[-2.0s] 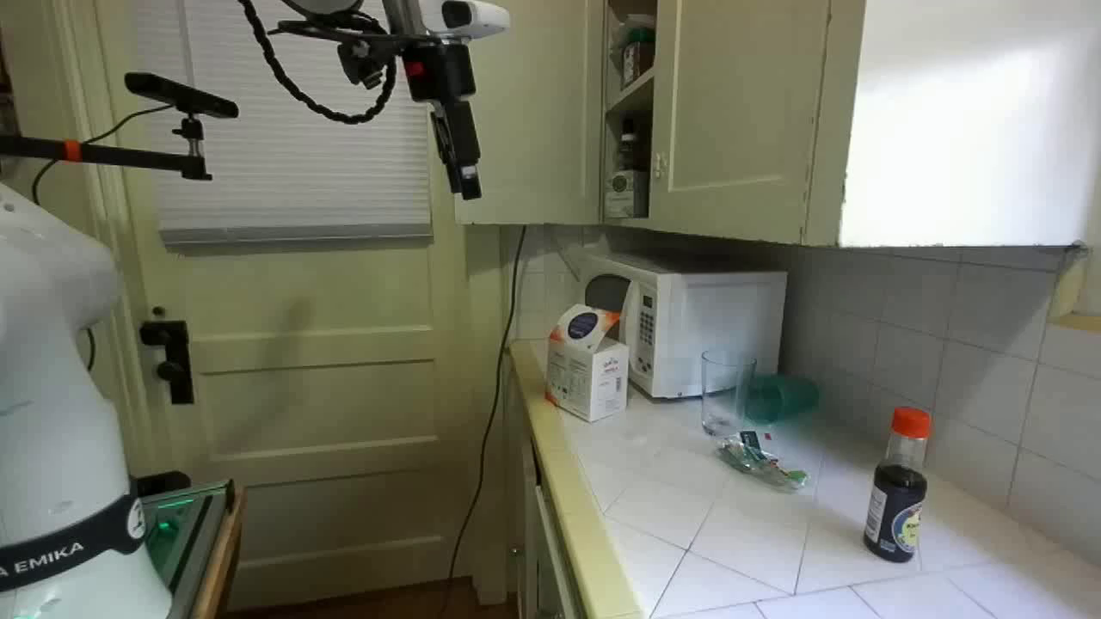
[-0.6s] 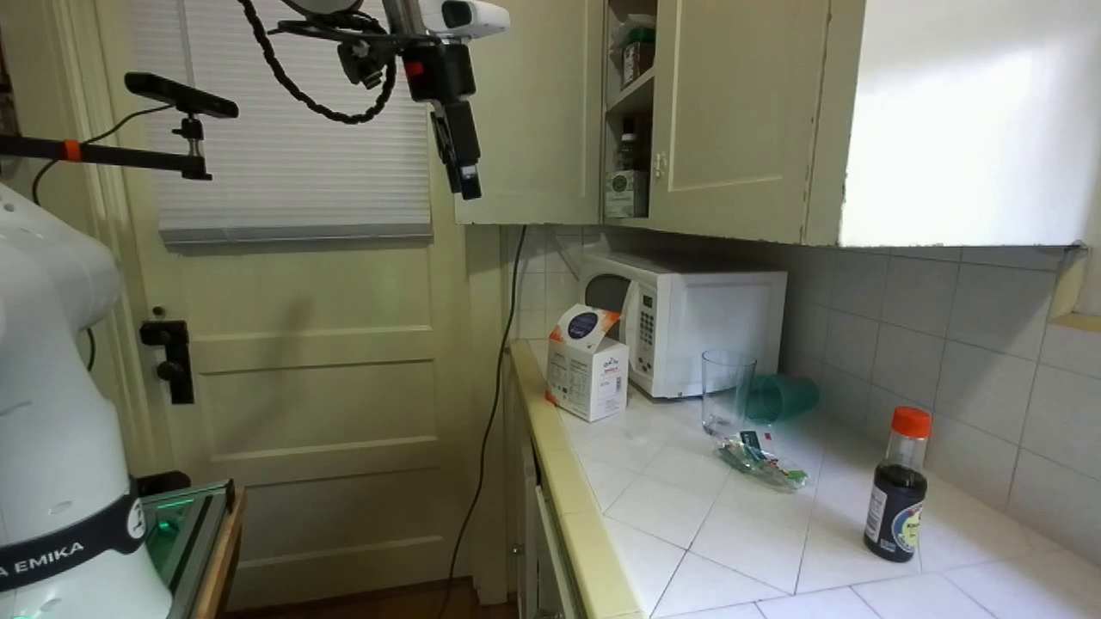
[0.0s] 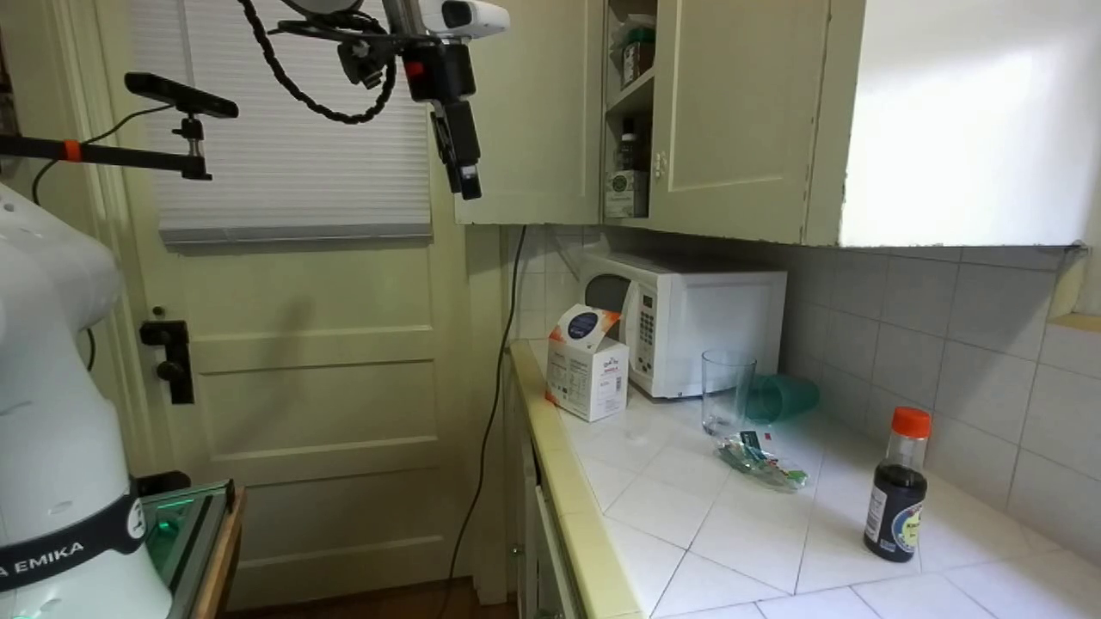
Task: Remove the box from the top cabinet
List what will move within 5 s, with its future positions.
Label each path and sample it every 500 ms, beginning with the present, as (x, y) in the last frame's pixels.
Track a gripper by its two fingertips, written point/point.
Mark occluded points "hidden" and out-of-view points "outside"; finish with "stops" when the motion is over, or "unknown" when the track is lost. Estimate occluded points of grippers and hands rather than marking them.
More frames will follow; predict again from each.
gripper: (474, 200)/(462, 195) (512, 154)/(488, 162) (552, 78)/(516, 104) (584, 83)/(543, 112) (587, 84)/(546, 113) (605, 127)/(570, 153) (614, 135)/(586, 161) (622, 127)/(597, 156) (627, 134)/(616, 166) (621, 149)/(610, 181) (623, 156)/(613, 187)

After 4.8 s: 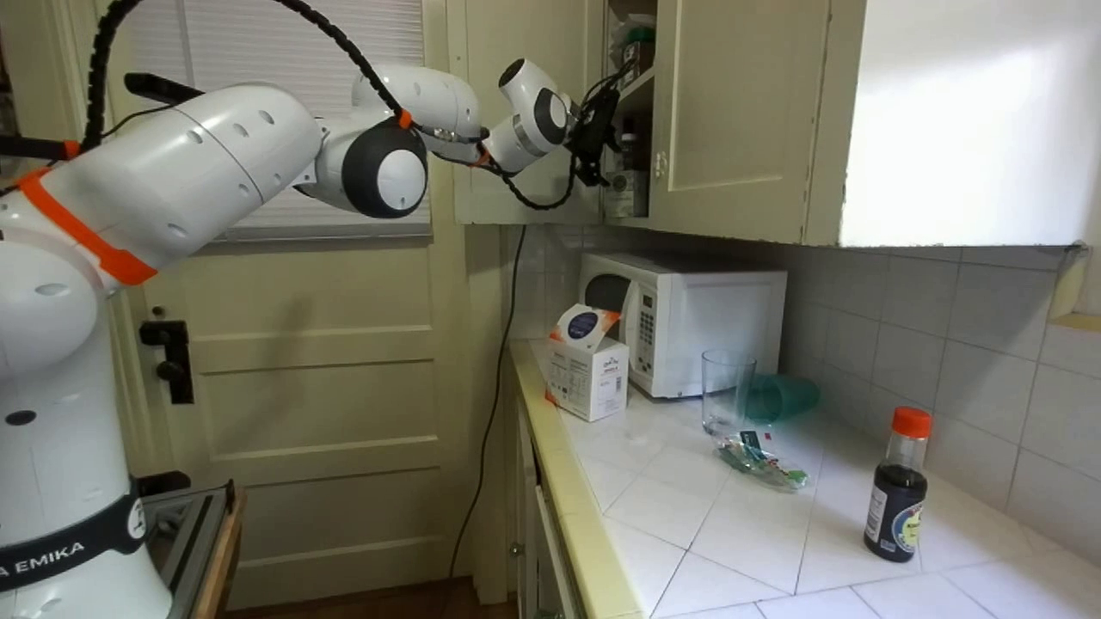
gripper: (619, 153)/(609, 185) (626, 165)/(619, 187) (622, 179)/(620, 183) (624, 175)/(624, 176) (636, 158)/(635, 162) (635, 145)/(634, 158) (623, 141)/(625, 173) (625, 149)/(625, 182) (621, 165)/(620, 184) (619, 174)/(619, 179) (618, 164)/(617, 164)

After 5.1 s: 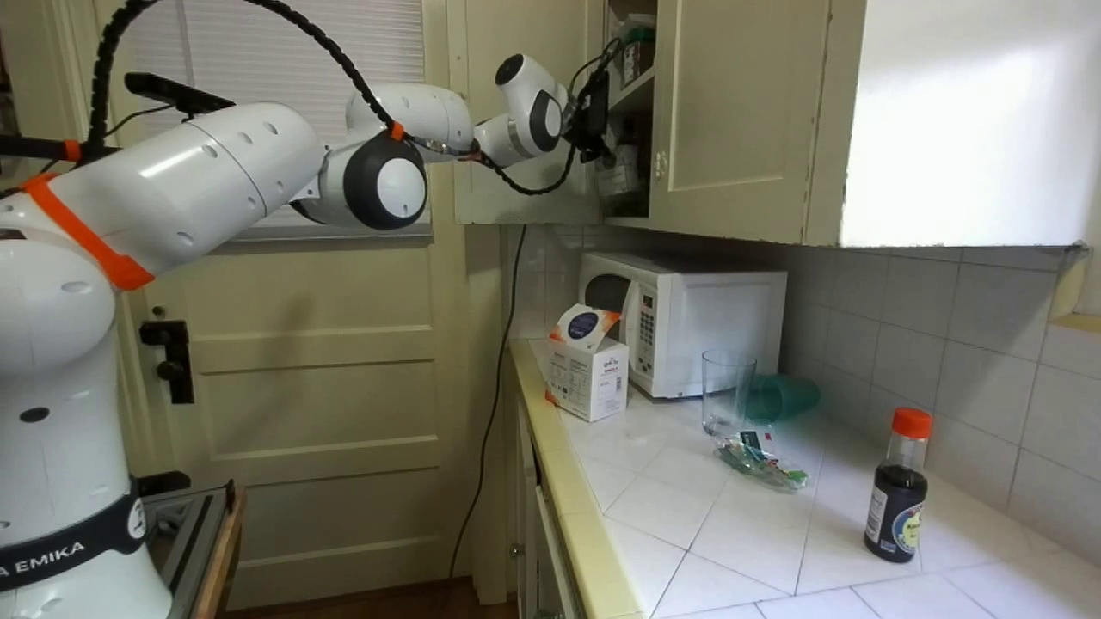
small white cardboard box: (618, 174) (611, 175) (589, 184) (575, 185) (569, 188) (564, 200) (562, 208) (575, 207) (588, 210) (596, 224) (597, 224)
gripper: (609, 154)/(608, 155) (602, 154)/(602, 155) (585, 165)/(584, 166) (561, 165)/(561, 165) (565, 165)/(565, 166) (563, 183)/(562, 183) (563, 183)/(562, 184) (568, 185)/(567, 186) (595, 185)/(594, 186) (594, 203)/(594, 203) (594, 200)/(593, 201)

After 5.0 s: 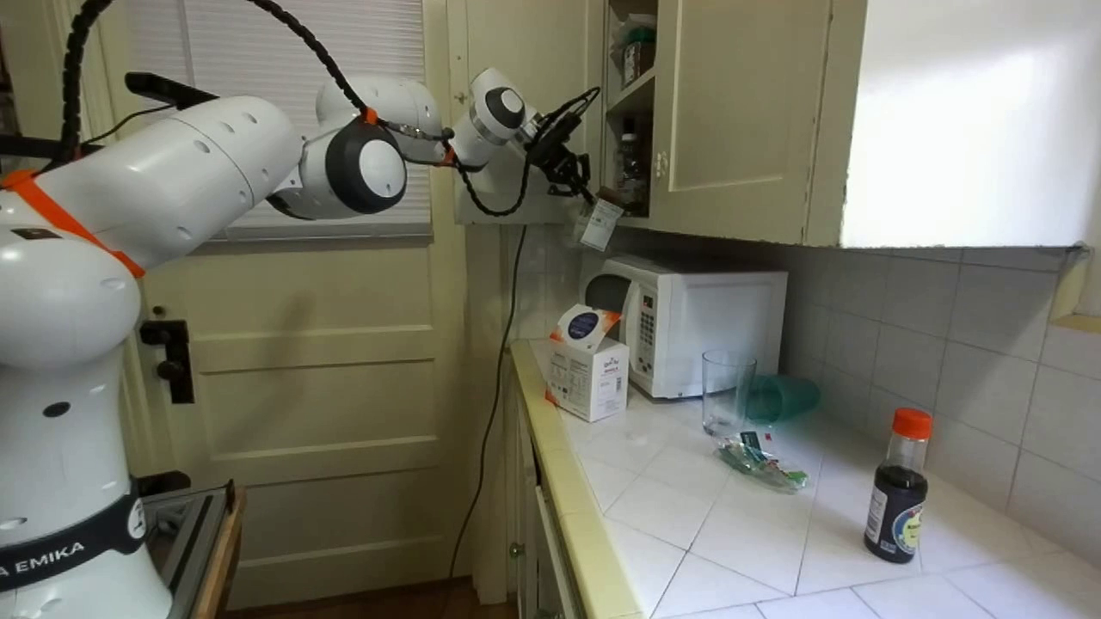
small white cardboard box: (597, 224) (584, 215) (587, 226) (589, 229) (589, 236) (571, 253) (548, 283) (568, 289) (570, 299) (574, 300) (561, 319)
gripper: (594, 200)/(593, 201) (578, 195)/(578, 195) (581, 208)/(581, 208) (583, 208)/(582, 209) (576, 218)/(576, 219) (553, 242)/(553, 242) (545, 260)/(545, 260) (574, 262)/(574, 262) (572, 275)/(572, 275) (570, 280)/(567, 282) (583, 269)/(566, 283)

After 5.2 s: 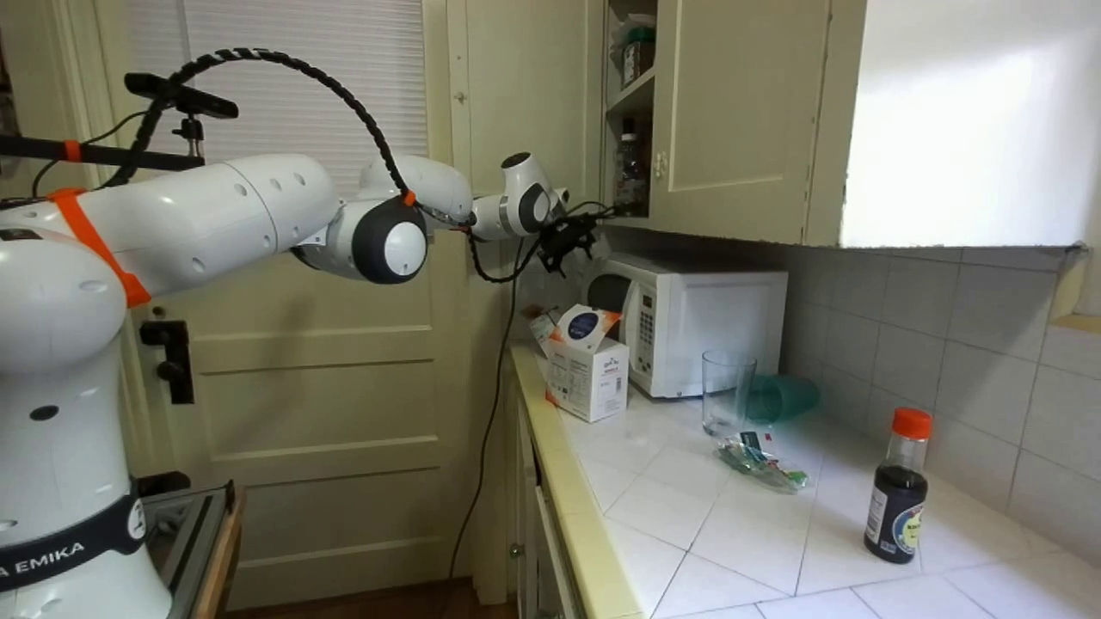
small white cardboard box: (549, 332) (530, 342) stops
gripper: (591, 259)/(567, 276) (603, 239)/(576, 257) (607, 234)/(580, 250) (608, 232)/(581, 249) (602, 213)/(574, 227) (566, 180)/(540, 189) (527, 188)/(508, 192) (525, 190)/(507, 194) (533, 185)/(508, 193) stops

